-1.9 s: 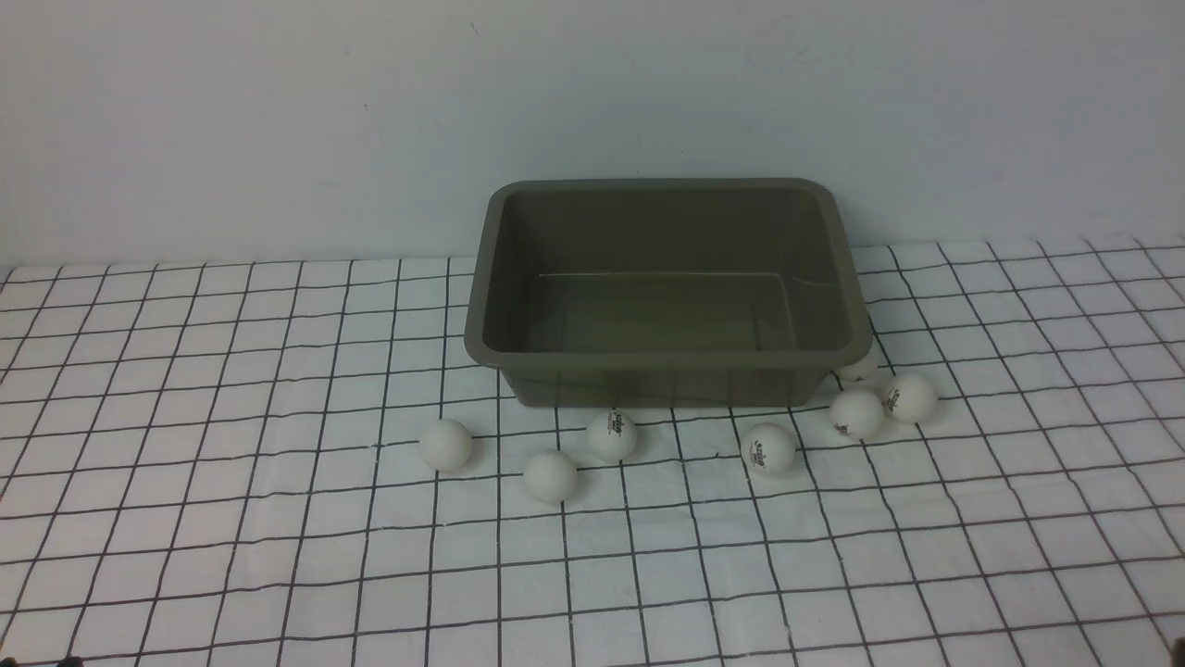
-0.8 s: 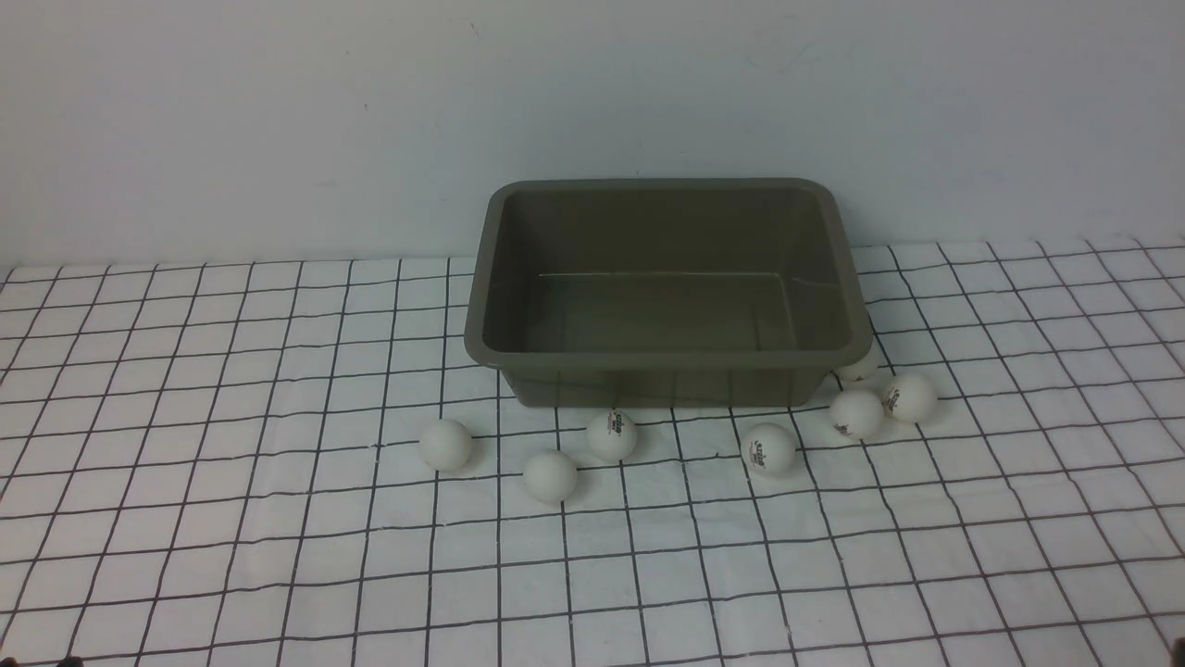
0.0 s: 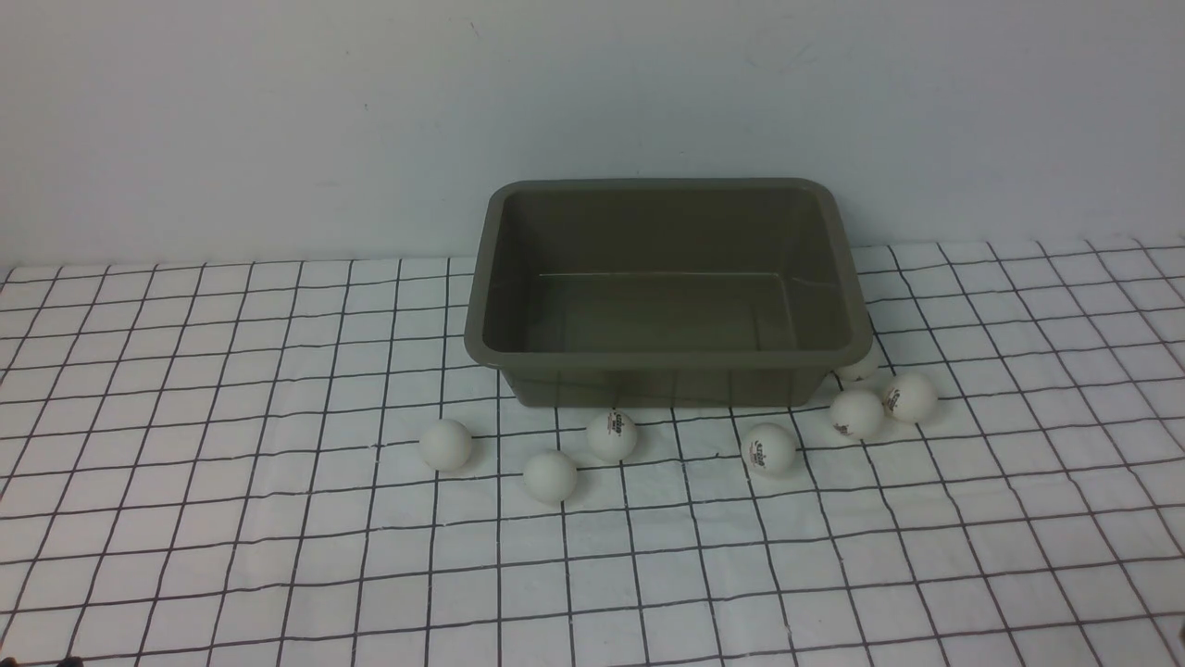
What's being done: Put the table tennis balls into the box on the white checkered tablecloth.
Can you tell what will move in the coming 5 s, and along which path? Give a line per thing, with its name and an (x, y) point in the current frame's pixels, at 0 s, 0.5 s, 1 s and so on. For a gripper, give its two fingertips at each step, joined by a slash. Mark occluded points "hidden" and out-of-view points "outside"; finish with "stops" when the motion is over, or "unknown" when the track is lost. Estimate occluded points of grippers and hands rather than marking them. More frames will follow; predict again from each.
robot's left gripper: outside outside outside outside (49, 652)/(95, 649) (46, 594)/(68, 578) (78, 598)/(113, 588) (123, 574)/(188, 598) (97, 516)/(168, 543) (80, 494)/(153, 520) (79, 493)/(153, 519)
robot's right gripper: outside outside outside outside outside outside outside outside (1135, 482)/outside (1061, 398)/(1122, 353) (962, 346)/(1018, 321)

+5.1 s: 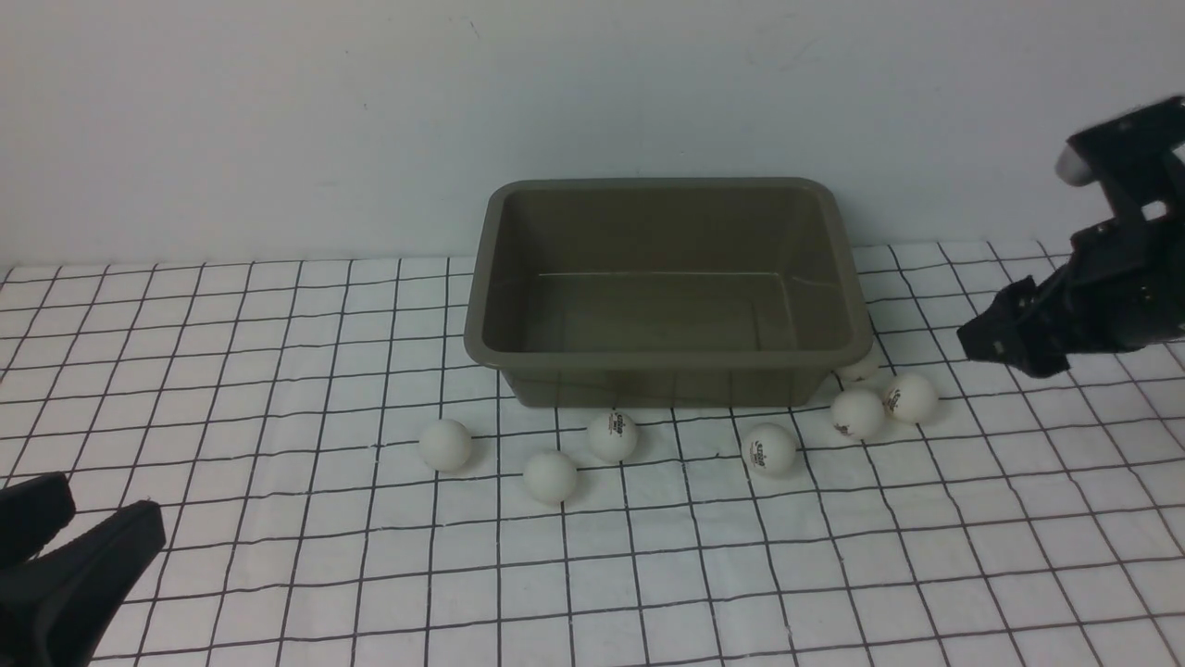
white table tennis ball: (911, 398) (911, 398) (911, 398) (911, 398) (911, 398) (885, 224) (847, 265) (808, 305) (775, 329) (767, 295) (774, 295)
robot's left gripper: (79, 493)/(153, 519) (80, 494)/(154, 521) (82, 496)/(155, 522) (83, 498)/(157, 525) (93, 510)/(165, 538) (93, 512)/(165, 540) (95, 522)/(167, 551) (97, 526)/(169, 556) (92, 528)/(165, 559) (95, 544)/(167, 576) (94, 557)/(165, 590)
robot's right gripper: (948, 341)/(1003, 320) (904, 367)/(954, 355) (892, 383)/(940, 374) (880, 400)/(928, 392) (885, 401)/(922, 394) (848, 219)/(883, 216) (764, 283)/(798, 274) (854, 195)/(902, 182) (943, 271)/(980, 245) (946, 320)/(972, 284) (880, 346)/(902, 307)

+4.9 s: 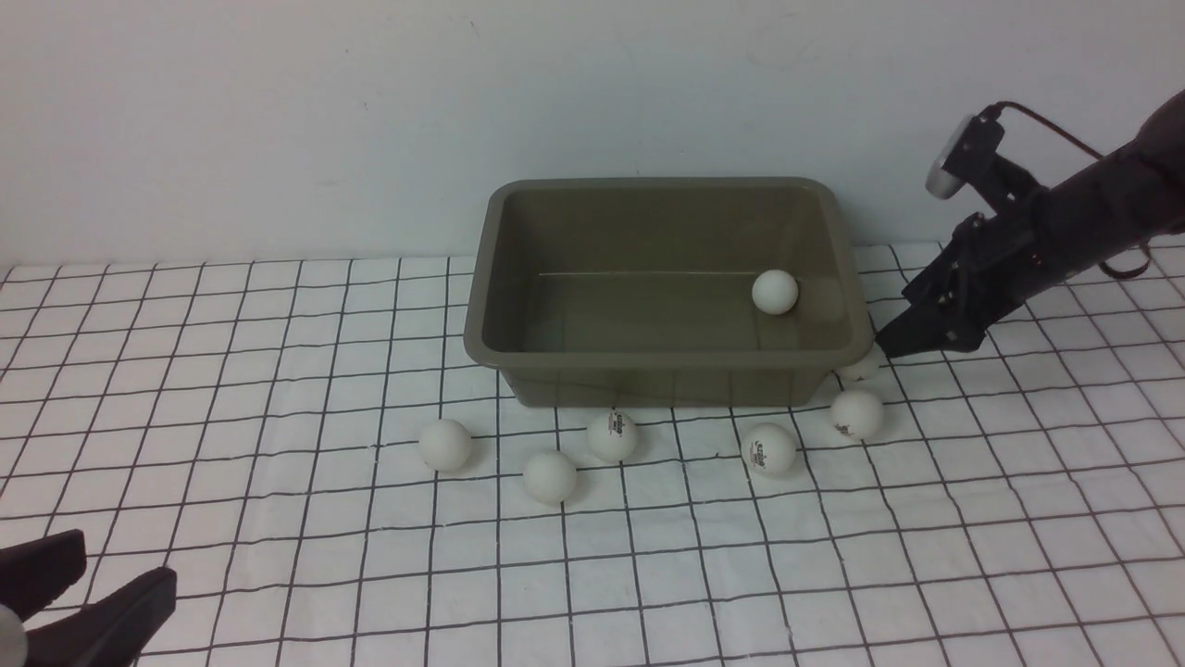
white table tennis ball: (774, 291) (776, 311) (770, 319) (766, 313) (765, 305) (765, 313) (768, 314) (772, 289) (768, 272) stops
white table tennis ball: (855, 361) (855, 361) (855, 361) (855, 361) (862, 349) (875, 286) (820, 230) hidden (657, 361) (574, 365) hidden
robot's left gripper: (92, 552)/(163, 585) (102, 571)/(172, 606) (105, 576)/(175, 611) stops
robot's right gripper: (882, 343)/(904, 304) (872, 335)/(896, 298) (856, 335)/(879, 297) (845, 355)/(868, 319) (842, 367)/(864, 336) (879, 269)/(903, 248) (792, 261)/(815, 243) (926, 184)/(963, 153) (968, 258)/(1001, 231) (905, 365)/(939, 342) (850, 401)/(888, 369)

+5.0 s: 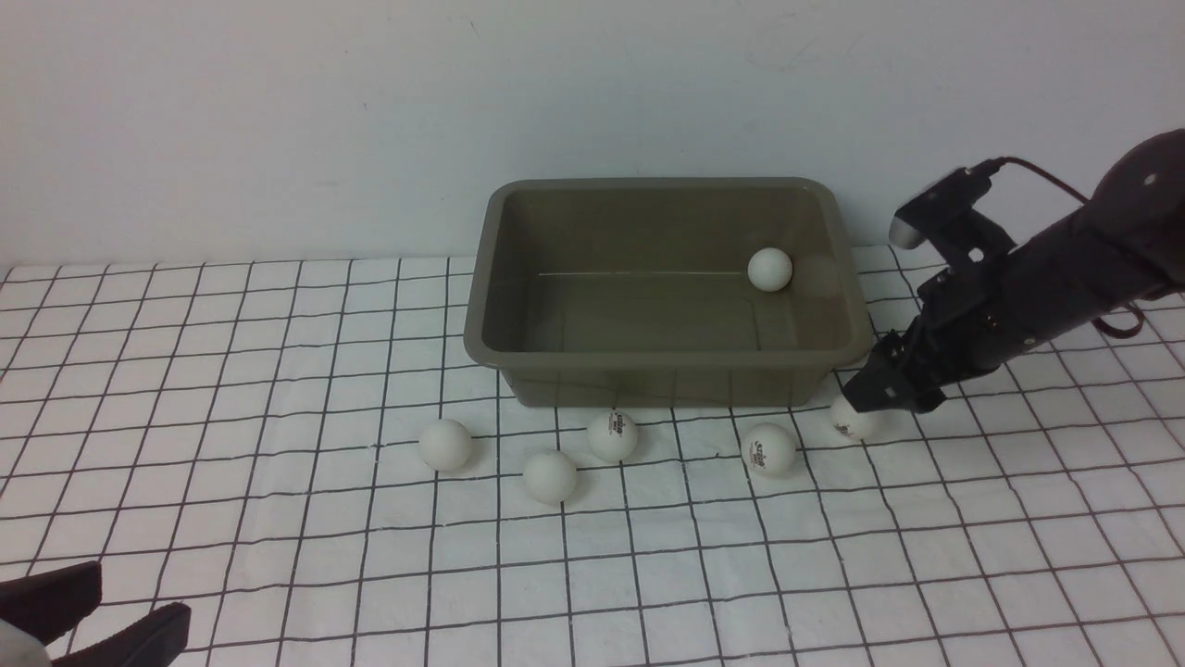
white table tennis ball: (857, 415) (856, 415) (875, 381) (925, 297) (884, 289) (820, 302) (768, 312) (768, 316) (767, 321) (766, 318) (765, 309)
white table tennis ball: (768, 450) (768, 450) (768, 450) (768, 450) (768, 450) (768, 450) (768, 450) (768, 450) (768, 450) (729, 443) (665, 430)
robot's left gripper: (105, 583)/(174, 619) (105, 583)/(174, 619) (105, 583)/(174, 619) (107, 588)/(176, 625) (110, 595)/(178, 631) (111, 597)/(179, 634) (172, 554)/(232, 580) (238, 458)/(290, 488) (190, 447)/(246, 486) stops
robot's right gripper: (850, 401)/(888, 369) (850, 402)/(888, 367) (829, 431)/(865, 402) (893, 338)/(925, 318) (768, 284)/(796, 266) (826, 198)/(872, 169) (960, 94)/(1009, 51) (861, 295)/(903, 253) (800, 402)/(851, 377) (754, 458)/(806, 442) (723, 439)/(778, 426)

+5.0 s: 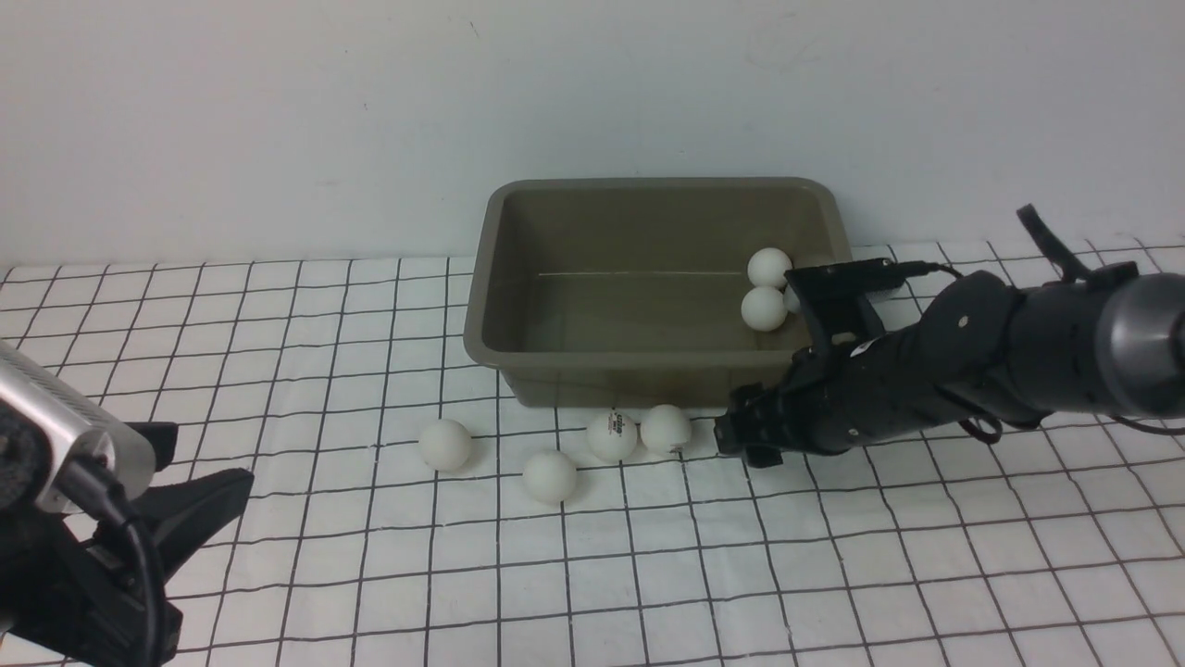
white table tennis ball: (444, 445) (444, 445) (444, 445) (444, 445) (444, 445) (444, 445) (444, 445) (444, 445) (435, 382) (478, 269) (546, 283)
robot's left gripper: (183, 444)/(241, 484) (183, 444)/(241, 484) (213, 439)/(267, 471) (266, 360)/(315, 383) (362, 356)/(394, 381) (385, 387)/(424, 409) (423, 408)/(463, 434) (420, 427)/(461, 450) (419, 360)/(450, 382) (496, 231)/(528, 258) (498, 258)/(539, 288)
robot's right gripper: (723, 439)/(778, 426) (730, 387)/(786, 370) (856, 310)/(917, 262) (942, 203)/(1021, 143) (989, 223)/(1072, 159) (988, 223)/(1071, 161) (987, 221)/(1071, 161) (985, 203)/(1071, 145) (987, 202)/(1070, 146) (991, 191)/(1072, 135) (989, 176)/(1072, 120)

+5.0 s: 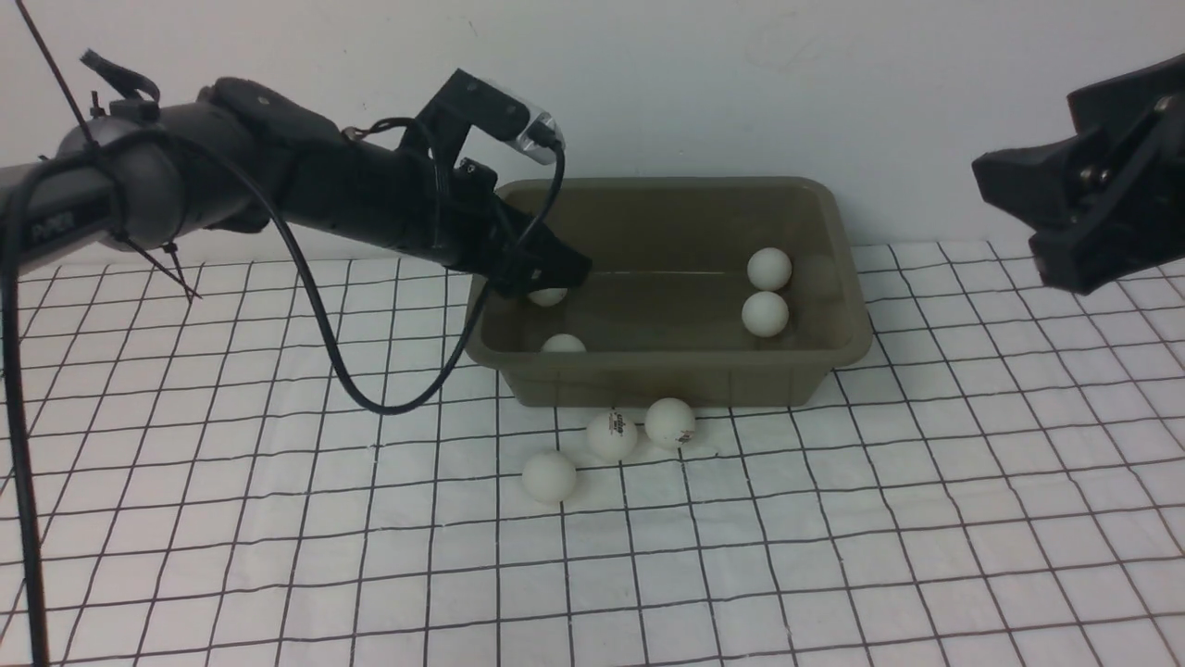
white table tennis ball: (563, 356) (605, 343) (663, 330) (705, 322) (720, 318) stops
white table tennis ball: (546, 283) (541, 313) (546, 343) (540, 353) hidden hidden hidden hidden hidden hidden hidden
white table tennis ball: (550, 476) (550, 476) (550, 476) (550, 476) (550, 476) (550, 476) (568, 443) (587, 410) (602, 384) hidden (598, 272)
robot's left gripper: (498, 258)/(539, 288) (411, 293)/(462, 318) (348, 284)/(408, 311) (383, 508)/(441, 530) (492, 472)/(548, 508) (514, 439)/(568, 473) (527, 450)/(578, 484) (573, 423)/(604, 442) (580, 276)/(610, 307) (572, 238)/(617, 272) (509, 367)/(553, 386)
robot's right gripper: (989, 176)/(1072, 120) (989, 176)/(1071, 118) (988, 167)/(1071, 109) (988, 165)/(1071, 108) (978, 162)/(1061, 108) (978, 159)/(1061, 105) (978, 152)/(1061, 98) (977, 144)/(1062, 90) (977, 144)/(1062, 89) (977, 149)/(1061, 95) (978, 156)/(1061, 101)

